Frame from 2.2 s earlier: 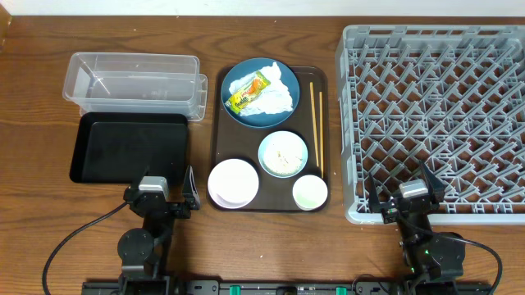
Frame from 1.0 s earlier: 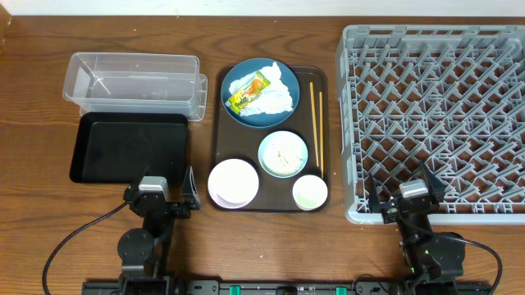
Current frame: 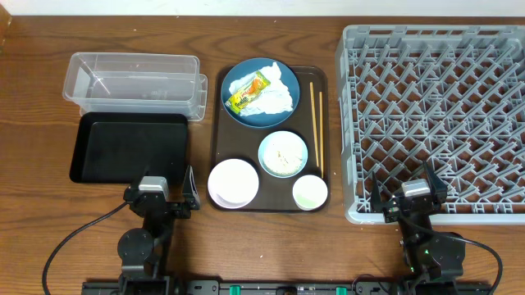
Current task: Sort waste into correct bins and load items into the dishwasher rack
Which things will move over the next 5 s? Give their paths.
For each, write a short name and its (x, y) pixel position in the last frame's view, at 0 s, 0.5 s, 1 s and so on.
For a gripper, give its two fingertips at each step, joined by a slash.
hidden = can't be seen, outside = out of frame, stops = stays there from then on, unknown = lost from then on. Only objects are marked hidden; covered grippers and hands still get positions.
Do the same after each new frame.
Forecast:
white crumpled napkin: (264, 92) (264, 92) (264, 92) (264, 92) (264, 92) (264, 92) (264, 92) (263, 92) (262, 92) (237, 74) (186, 56)
yellow snack wrapper: (248, 92) (248, 92) (248, 92) (248, 92) (248, 92) (248, 92) (248, 92) (247, 93) (245, 93) (217, 84) (165, 77)
robot's left gripper: (152, 165)/(191, 168) (152, 165)/(191, 168) (158, 159)/(198, 166) (154, 124)/(198, 136) (195, 67)/(228, 80) (243, 60)/(266, 82) (256, 70)/(275, 95) (255, 77)/(273, 100) (264, 89)/(264, 90) (240, 57)/(241, 57) (162, 55)/(163, 55)
robot's right gripper: (374, 172)/(421, 162) (370, 172)/(416, 159) (366, 173)/(413, 155) (369, 151)/(419, 127) (361, 122)/(404, 98) (349, 132)/(387, 108) (348, 139)/(385, 116) stops

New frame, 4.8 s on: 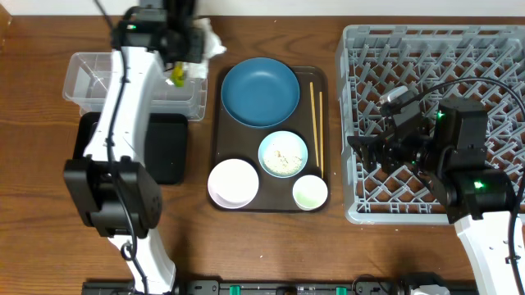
white crumpled napkin: (202, 49) (164, 66) (155, 79) (155, 88) hidden (155, 88) stops
yellow snack wrapper: (178, 70) (145, 87) (155, 91) (171, 91) hidden (171, 91) stops
robot's left gripper: (189, 44)/(190, 44) (137, 66)/(149, 64) (132, 66)/(157, 62) (173, 61)/(198, 60) (219, 124)/(243, 125) (262, 161)/(285, 166) (277, 180)/(299, 185) (285, 183)/(306, 189) (288, 177)/(309, 183) (298, 183)/(319, 192) (305, 187)/(305, 187)

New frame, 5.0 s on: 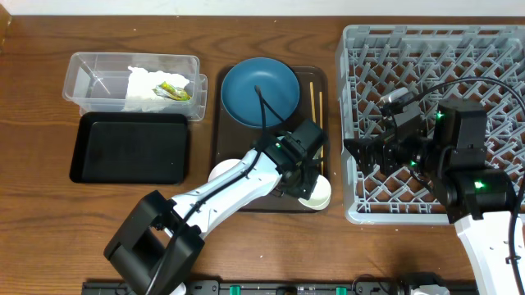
white cup: (314, 192) (300, 163) (287, 134) (283, 127) (283, 123) (316, 120) (387, 128) (386, 156) (376, 157) stops
robot's left gripper: (305, 187)/(305, 187) (265, 137)/(266, 137) (271, 129)/(271, 129) (272, 128)/(272, 128) (272, 128)/(272, 128) (266, 126)/(271, 126) (239, 129)/(252, 129) (225, 133)/(240, 134) (224, 133)/(238, 133) (266, 136)/(285, 145) (298, 160)/(313, 175)
robot's right gripper: (346, 141)/(380, 122) (338, 131)/(368, 119) (305, 133)/(311, 108) (296, 143)/(296, 114) (293, 136)/(293, 120) (321, 121)/(331, 116) (394, 135)/(416, 136) (380, 154)/(400, 155) (361, 153)/(397, 155) (362, 128)/(404, 130) (374, 125)/(418, 130)

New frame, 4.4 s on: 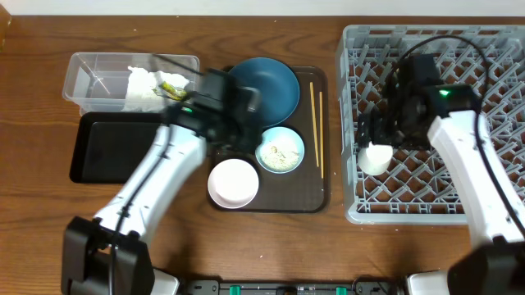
light blue bowl: (280, 150) hidden hidden hidden hidden hidden (198, 133) (170, 131) (148, 124) (139, 123) (140, 126)
leftover rice: (280, 155) hidden hidden hidden hidden hidden hidden hidden (139, 157) (136, 154) (135, 153)
robot's left gripper: (251, 134)/(270, 140) (298, 156)/(314, 171) (300, 161)/(312, 174) (305, 168)/(306, 169) (305, 166)/(306, 166) (301, 150)/(302, 150) (210, 123)/(211, 123) (165, 118)/(166, 118) (137, 113)/(137, 113) (123, 113)/(123, 113) (123, 114)/(123, 113)
robot's right gripper: (358, 136)/(400, 139) (374, 124)/(418, 130) stops

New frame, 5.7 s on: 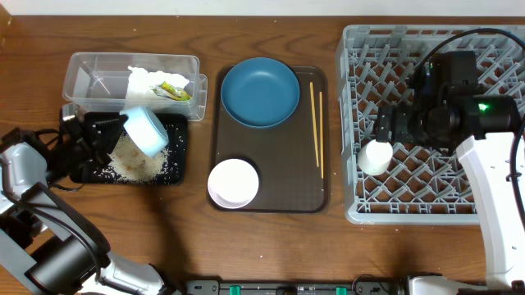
light blue bowl: (145, 131) (153, 129) (248, 125) (281, 163) (282, 167) stops
dark blue plate: (260, 93) (260, 93) (260, 93) (260, 93) (260, 93) (260, 93) (260, 93) (260, 93) (261, 96) (286, 86) (345, 49)
robot's left gripper: (127, 117)/(126, 117) (138, 116)/(138, 116) (256, 122)/(257, 122) (307, 168)/(307, 169) (299, 167)/(305, 171) (291, 152)/(307, 160) (242, 127)/(261, 130) (206, 129)/(228, 128) (194, 128)/(219, 127) (188, 129)/(223, 127) (188, 129)/(223, 127)
robot's right gripper: (375, 128)/(419, 132) (375, 126)/(419, 131) (374, 124)/(418, 129) (374, 124)/(418, 129) (374, 124)/(417, 129) (368, 120)/(411, 124) (312, 120)/(343, 115) (289, 105)/(314, 107) (296, 106)/(302, 107) (293, 111)/(293, 111) (356, 69)/(356, 69)

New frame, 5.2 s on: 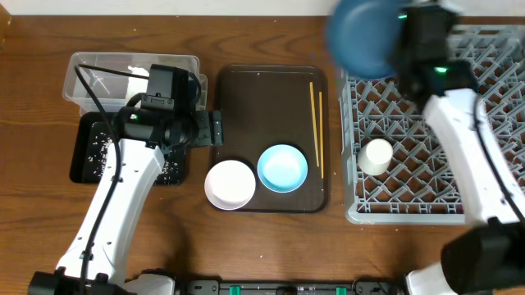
dark blue plate: (369, 34) hidden hidden (509, 54) (499, 58) (483, 58) (463, 67) hidden hidden (432, 88) (432, 88)
robot's right gripper: (437, 43)/(437, 43) outside outside outside outside (512, 35)/(519, 30) (468, 43)/(492, 24) (455, 36)/(499, 13) (347, 62)/(386, 38) (303, 120)/(323, 108) (296, 140)/(308, 134)

